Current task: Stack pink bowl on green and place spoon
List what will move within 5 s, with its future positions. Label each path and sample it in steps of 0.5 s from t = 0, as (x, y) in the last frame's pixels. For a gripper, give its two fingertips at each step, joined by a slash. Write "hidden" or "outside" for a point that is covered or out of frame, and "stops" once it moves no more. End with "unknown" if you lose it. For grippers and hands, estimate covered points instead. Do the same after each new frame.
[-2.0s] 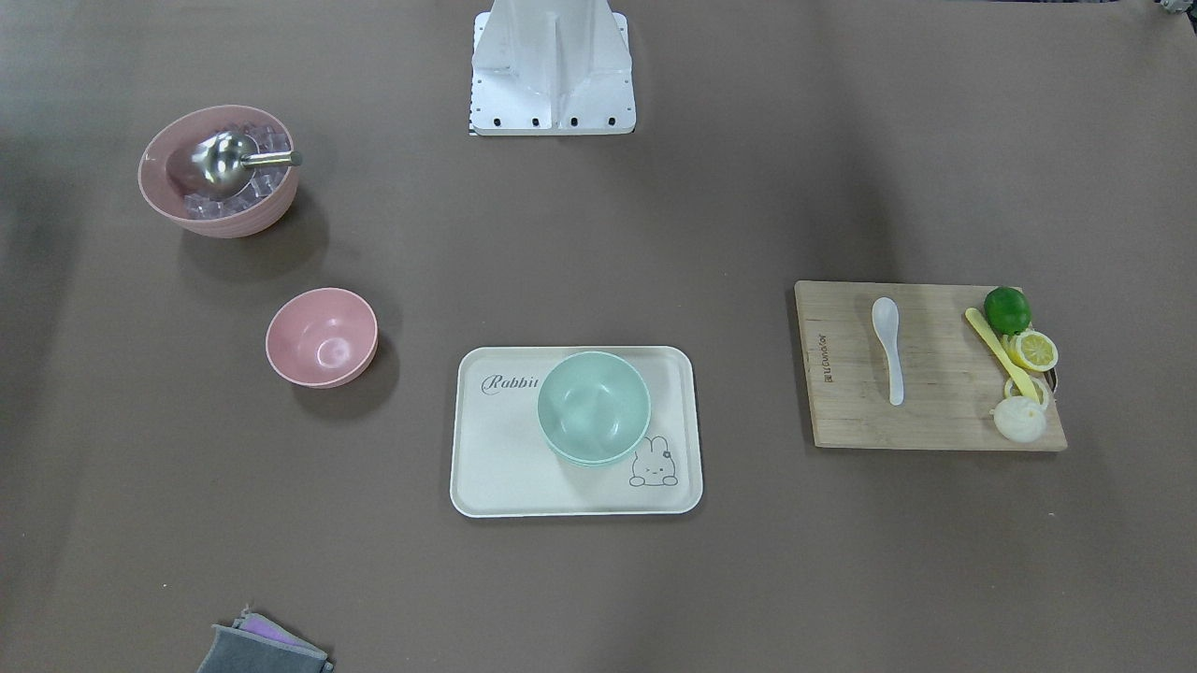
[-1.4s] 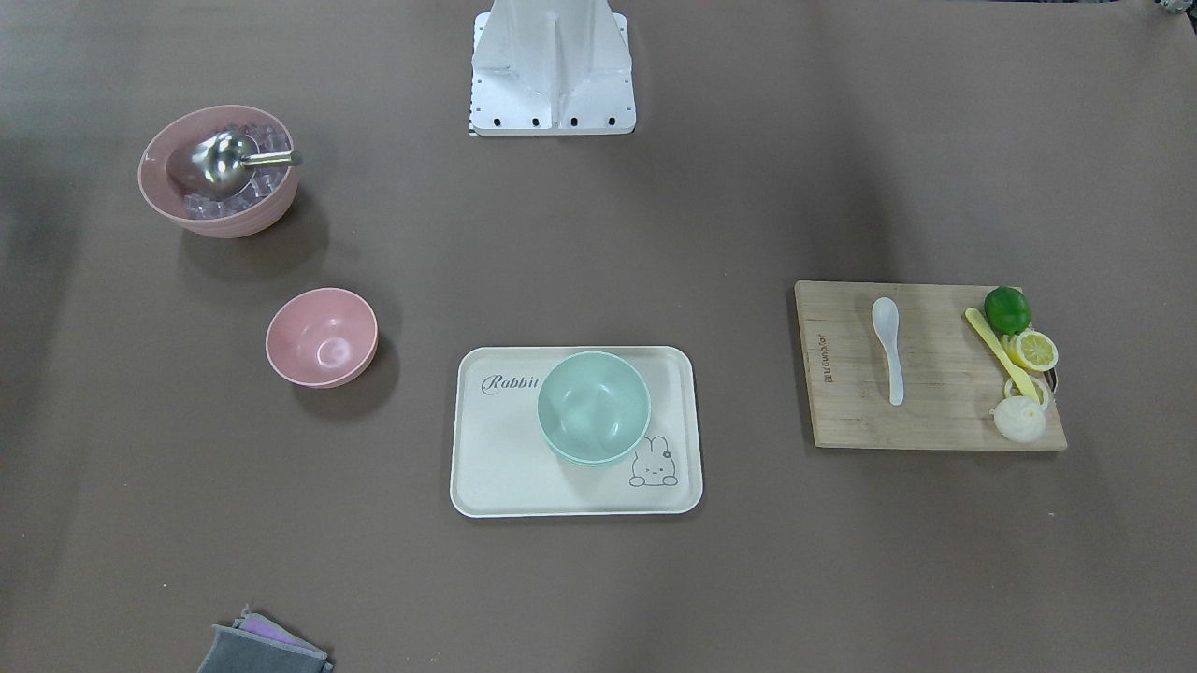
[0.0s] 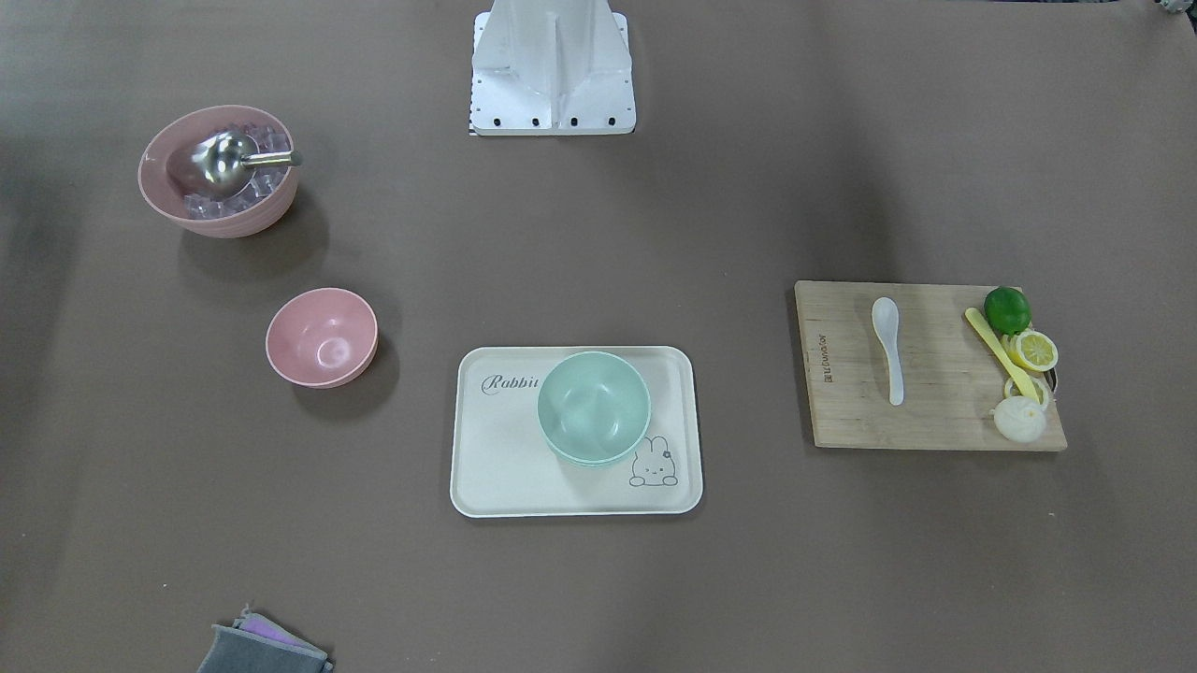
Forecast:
robot's left gripper: outside outside outside outside outside outside outside outside outside outside/(1165, 347) (1149, 379)/(1084, 364)
robot's right gripper: outside outside outside outside outside outside outside outside (102, 362)/(26, 385) (247, 383)/(178, 396) (304, 366)/(240, 378)

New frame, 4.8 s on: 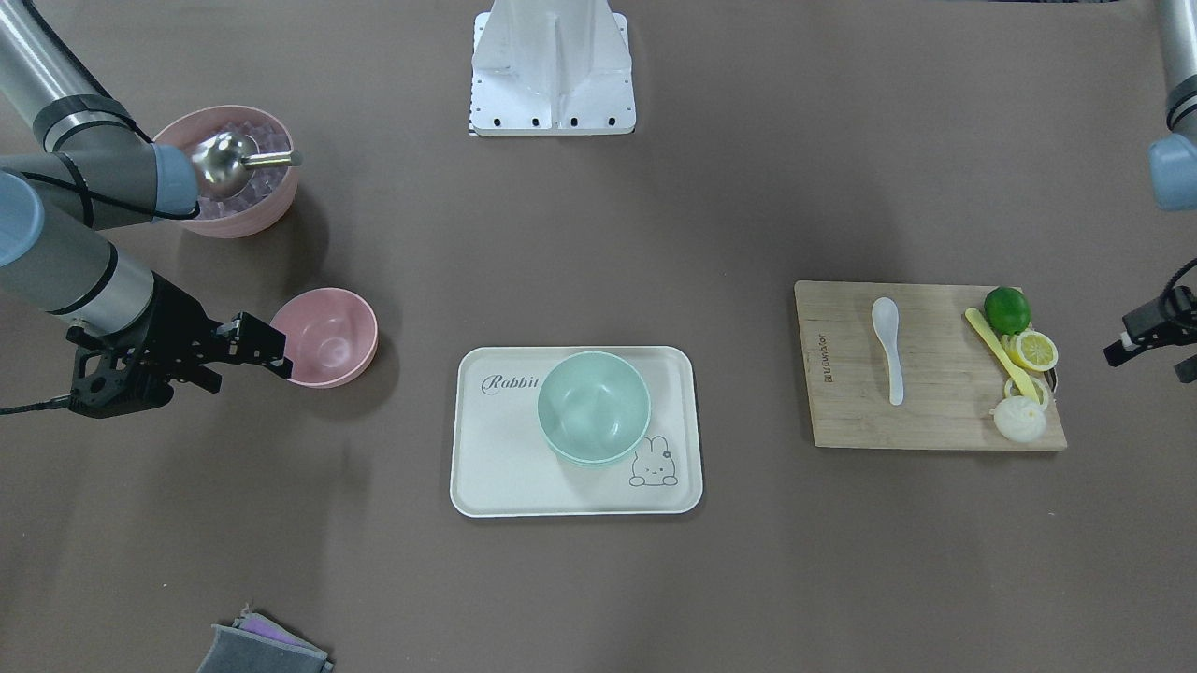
robot's left gripper: (1178, 376)/(1111, 360) (1128, 382)/(1063, 367) (1120, 385)/(1056, 370) (1075, 389)/(1012, 376) (1007, 397)/(942, 386) (968, 400)/(903, 393) (947, 386)/(890, 381) (917, 369)/(873, 365) (897, 361)/(861, 358) (901, 360)/(867, 357) (898, 361)/(875, 359)
robot's right gripper: (289, 375)/(224, 387) (315, 354)/(254, 366) (301, 348)/(268, 354) (283, 349)/(281, 350) (264, 354)/(261, 354) (265, 358)/(262, 359) (282, 362)/(279, 363) stops

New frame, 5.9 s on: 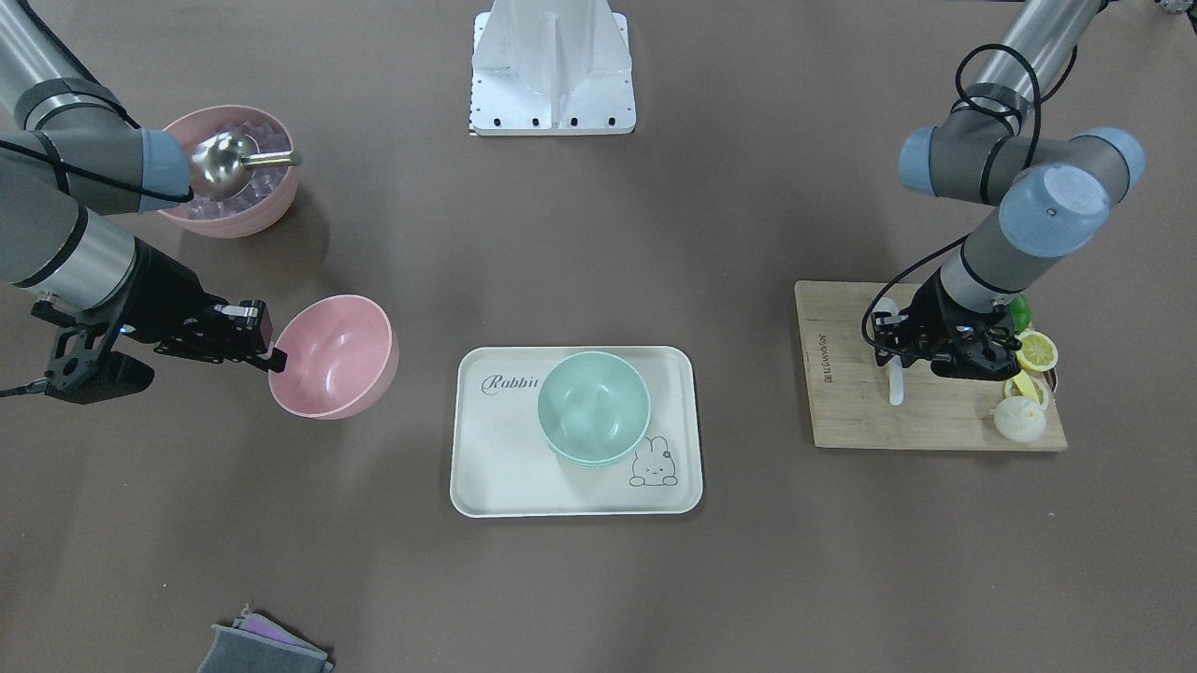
small pink bowl: (333, 357) (332, 357) (330, 357) (333, 357) (345, 355) (357, 354) (392, 357) (444, 364) (499, 373) (582, 408) (599, 402)
robot's left gripper: (901, 363)/(879, 361) (907, 363)/(881, 361) (909, 363)/(884, 362) (903, 361)/(878, 361) (905, 363)/(880, 363) (899, 362)/(876, 362) (895, 363)/(883, 363) (891, 354)/(880, 354) (889, 341)/(878, 340) stops
robot's right gripper: (284, 367)/(281, 367) (283, 367)/(280, 367) (282, 366)/(279, 367) (279, 367)/(277, 368) (292, 366)/(289, 366) (305, 364)/(303, 364) (321, 361)/(318, 361) (363, 352)/(360, 353) (444, 379)/(442, 380) (527, 414)/(524, 414) (558, 406)/(556, 406)

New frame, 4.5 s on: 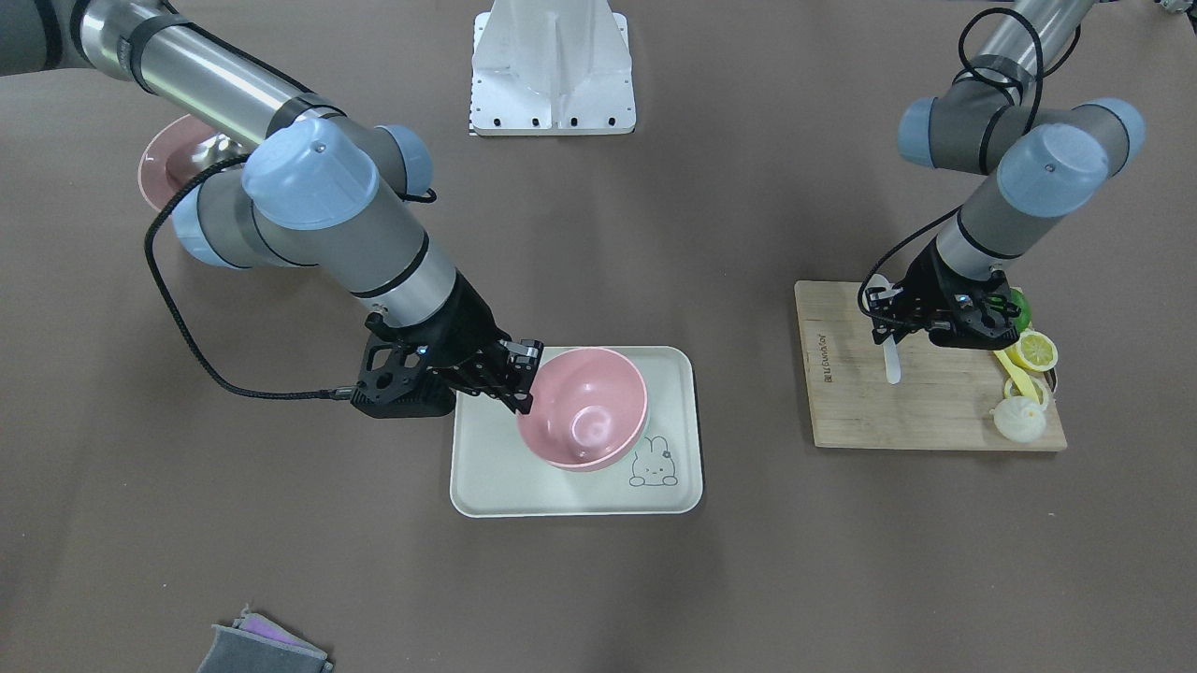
white spoon: (886, 327) (885, 327) (885, 327) (885, 327) (886, 327) (886, 327) (809, 332) (714, 338) (649, 361) (602, 393) (601, 434)
robot's left gripper: (888, 341)/(877, 340) (887, 341)/(876, 340) (887, 341)/(875, 340) (886, 341)/(875, 341) (887, 341)/(876, 341) (888, 341)/(877, 341) (855, 337)/(843, 336) (731, 345)/(719, 343) (631, 383)/(618, 380) (608, 405)/(595, 402) (628, 407)/(578, 396)
robot's right gripper: (527, 414)/(524, 414) (558, 406)/(556, 406) (551, 402)/(548, 401) (554, 395)/(551, 394) (556, 393)/(553, 392) (561, 389)/(534, 385) (550, 385)/(485, 376) (497, 395)/(434, 385) (460, 394)/(399, 384) (427, 384)/(367, 376) (413, 382)/(353, 374)

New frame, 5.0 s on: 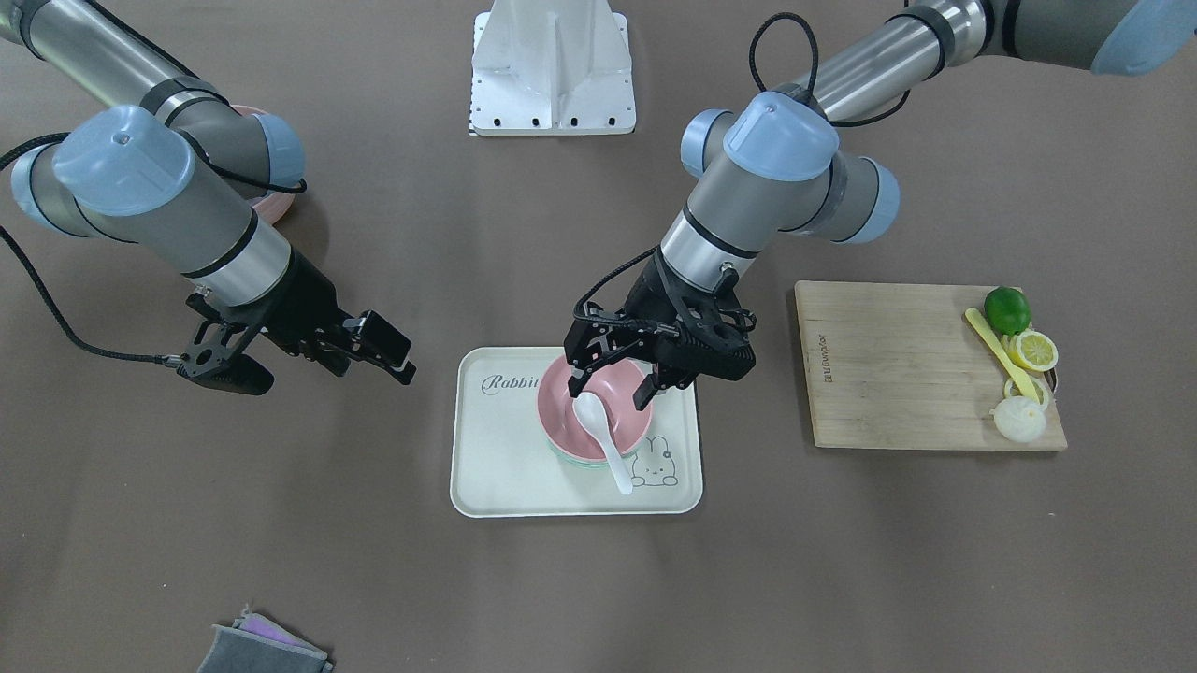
robot's left gripper: (631, 407)/(576, 395) (700, 403)/(631, 391) (905, 406)/(827, 395) (1136, 373)/(1047, 363) outside/(1138, 332) outside/(1180, 321) outside stops
robot's right gripper: (410, 382)/(351, 374) (320, 405)/(260, 391) (115, 409)/(27, 401) outside outside outside outside stops

